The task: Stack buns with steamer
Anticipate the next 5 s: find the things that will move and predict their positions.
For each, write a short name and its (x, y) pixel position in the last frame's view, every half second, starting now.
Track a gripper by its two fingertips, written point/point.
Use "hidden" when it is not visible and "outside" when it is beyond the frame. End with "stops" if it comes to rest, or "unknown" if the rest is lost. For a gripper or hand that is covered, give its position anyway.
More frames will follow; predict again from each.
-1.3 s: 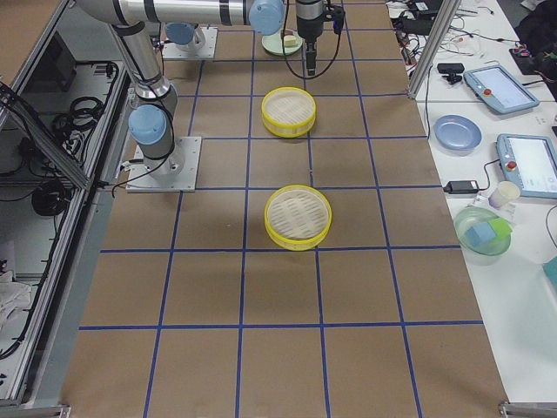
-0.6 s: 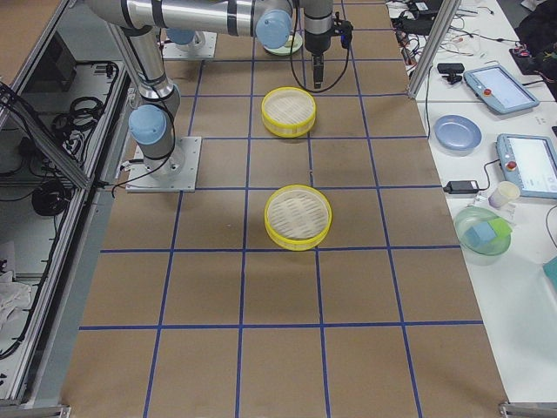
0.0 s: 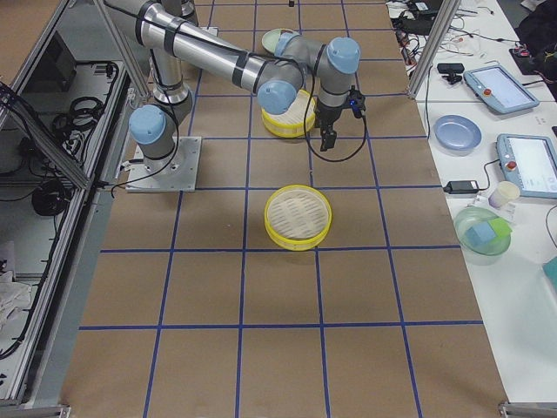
yellow steamer tray: (298, 218) (300, 217) (303, 215) (305, 214) (303, 194) (304, 174) (306, 153) (307, 133) (303, 132) stops
robot's left gripper: outside/(292, 8) (288, 17)/(288, 27) (288, 28)/(288, 38) (287, 36)/(287, 42) (288, 38)/(288, 38) (292, 30)/(292, 30) (296, 30)/(296, 30) (293, 49)/(293, 50) (291, 71)/(291, 71) (284, 84)/(284, 84) (283, 82)/(283, 86)
robot's right gripper: (318, 127)/(323, 148) (314, 191)/(323, 214) (314, 224)/(323, 242) (315, 235)/(318, 240) (316, 221)/(317, 224) (316, 177)/(317, 179) (315, 162)/(315, 164) (315, 154)/(316, 156) (310, 153)/(310, 155) stops

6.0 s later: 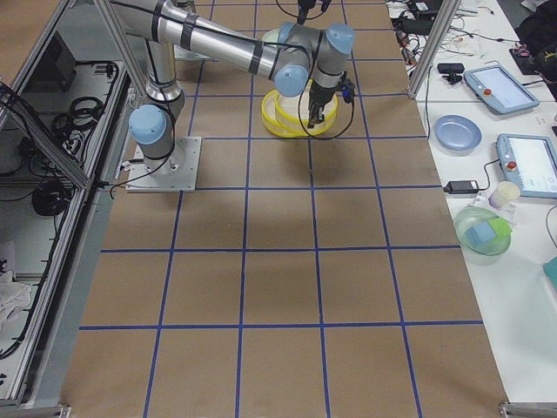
yellow steamer tray: (306, 107) (300, 104) (293, 100) (291, 100) stops
brown bun: hidden hidden hidden hidden hidden hidden (296, 23) (292, 38) (287, 52) (283, 66) (289, 70)
robot's left gripper: (301, 24)/(297, 35) (296, 16)/(288, 24) (291, 28)/(284, 34) (291, 32)/(284, 38) (289, 35)/(287, 37) (292, 34)/(292, 35) (300, 21)/(300, 22) (298, 27)/(298, 28) (290, 51)/(290, 51) (286, 65)/(286, 66) (283, 72)/(283, 73)
robot's right gripper: (309, 124)/(310, 126) (298, 110)/(299, 112) (295, 113)/(295, 115) (295, 116)/(295, 117) (294, 116)/(294, 118) (292, 117)/(293, 119) (294, 108)/(295, 117) (303, 58)/(303, 77) (293, 33)/(292, 51) (280, 33)/(279, 50) (292, 33)/(292, 50)

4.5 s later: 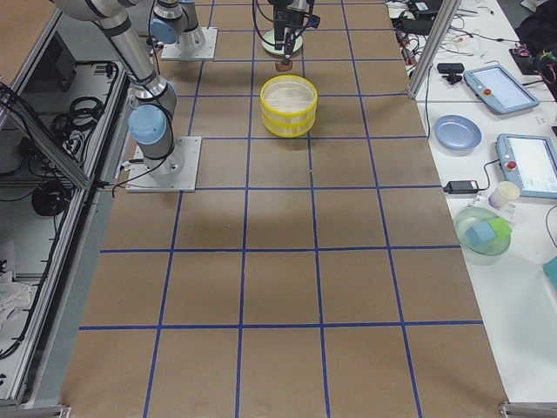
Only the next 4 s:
brown bun: (283, 65) (288, 69) (294, 73) (299, 77) (296, 95) stops
robot's left gripper: (286, 64)/(286, 65) (283, 72)/(283, 72) (290, 76)/(291, 77) (296, 73)/(301, 76) (303, 60)/(311, 64) (308, 27)/(313, 36) outside outside outside
robot's right gripper: (280, 33)/(279, 50) (292, 33)/(292, 50) (294, 42)/(295, 59) (297, 45)/(298, 62) (297, 46)/(298, 63) (297, 46)/(298, 63) (296, 46)/(297, 63) (301, 44)/(302, 61) (309, 43)/(310, 60)

